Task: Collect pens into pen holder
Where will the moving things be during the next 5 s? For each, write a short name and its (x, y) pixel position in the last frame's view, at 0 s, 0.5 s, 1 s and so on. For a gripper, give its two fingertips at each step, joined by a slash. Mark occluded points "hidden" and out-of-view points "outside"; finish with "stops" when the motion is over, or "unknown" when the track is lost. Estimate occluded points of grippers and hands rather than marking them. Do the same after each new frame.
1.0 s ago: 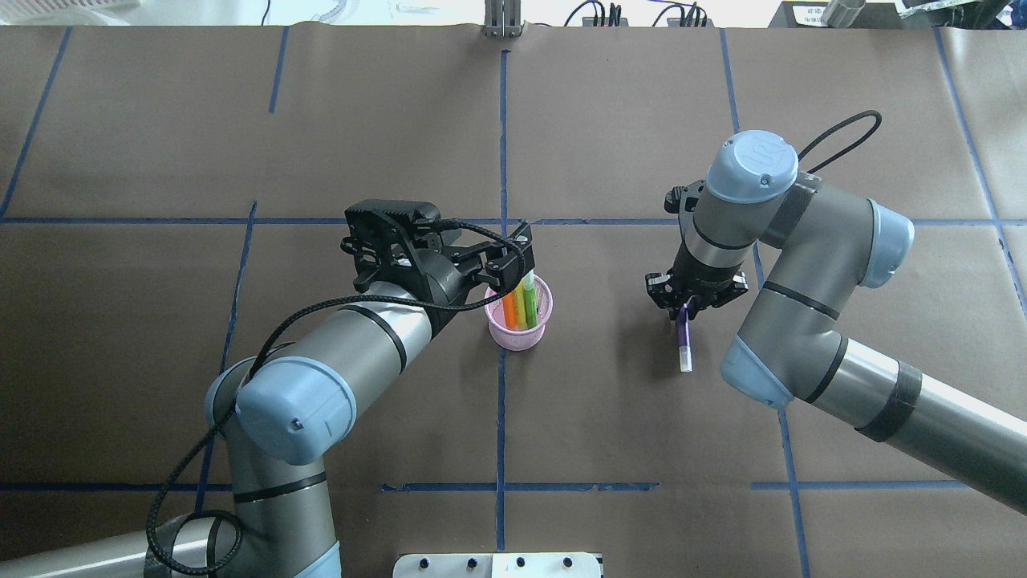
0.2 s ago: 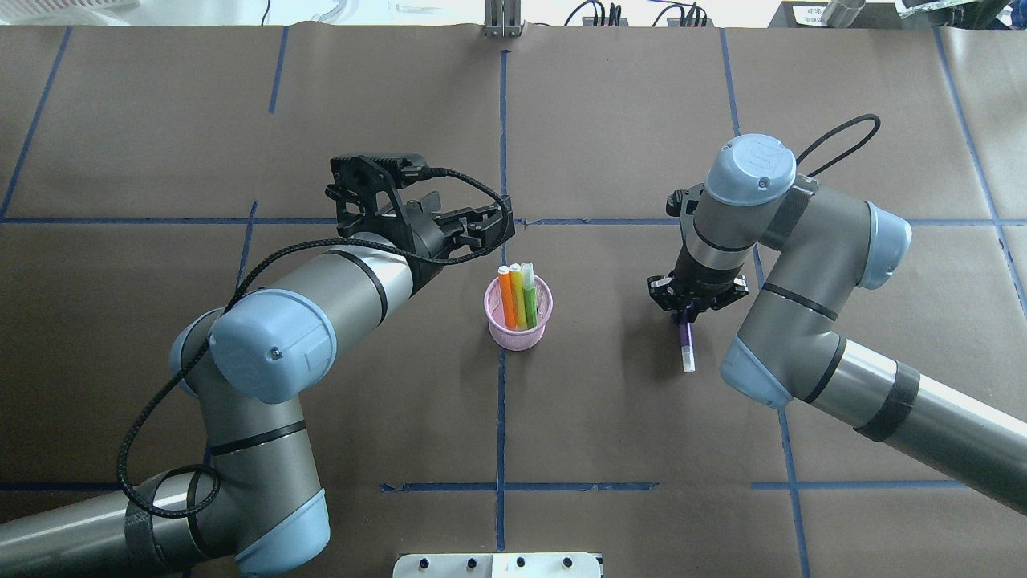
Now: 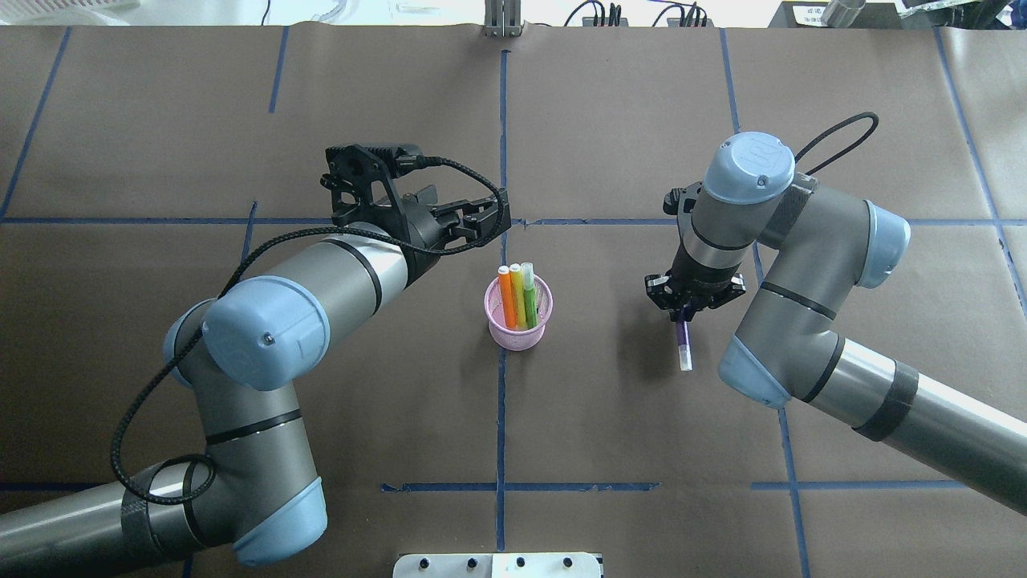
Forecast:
purple pen: (682, 329) (665, 298) (648, 267) (629, 237) (591, 216) (546, 225) (528, 248) (530, 259) (526, 275) (518, 299) (513, 313)
robot's left gripper: (435, 191)/(500, 194) (344, 174)/(407, 175) (185, 171)/(249, 178) (8, 146)/(65, 162) outside outside outside outside outside outside outside
robot's right gripper: (673, 316)/(684, 315) (661, 294)/(672, 294) (638, 245)/(650, 244) (625, 211)/(637, 211) (583, 206)/(596, 206) (537, 209)/(551, 209) (521, 240)/(535, 239) (528, 244)/(541, 243) (525, 261)/(537, 260) (511, 272)/(543, 269) (509, 258)/(577, 248)

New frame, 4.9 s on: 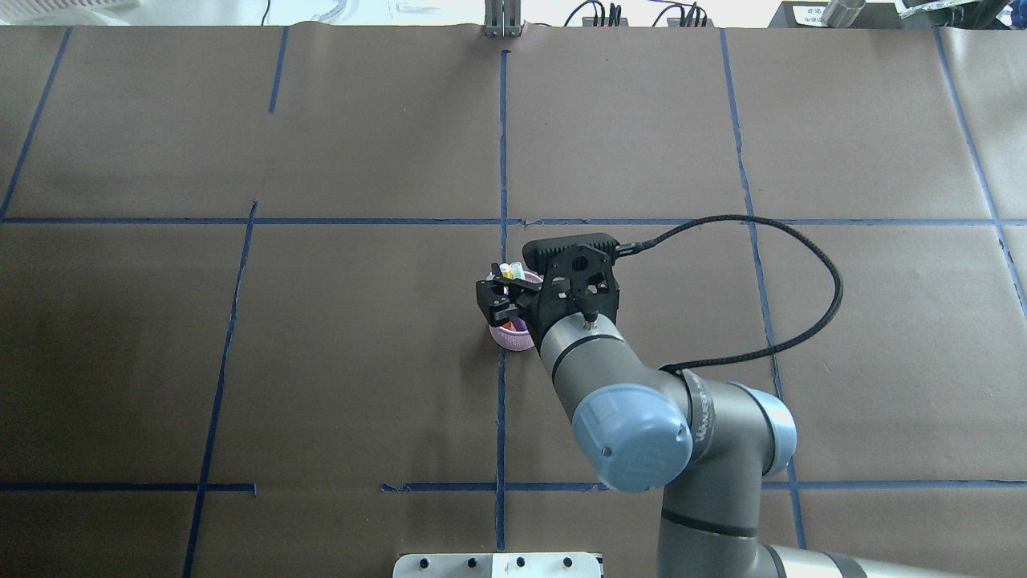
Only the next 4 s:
robot's right gripper: (499, 269)/(565, 260) (582, 208)/(648, 199) (672, 177)/(735, 170) (717, 165)/(779, 161) (810, 172)/(870, 167) (976, 169)/outside outside outside outside

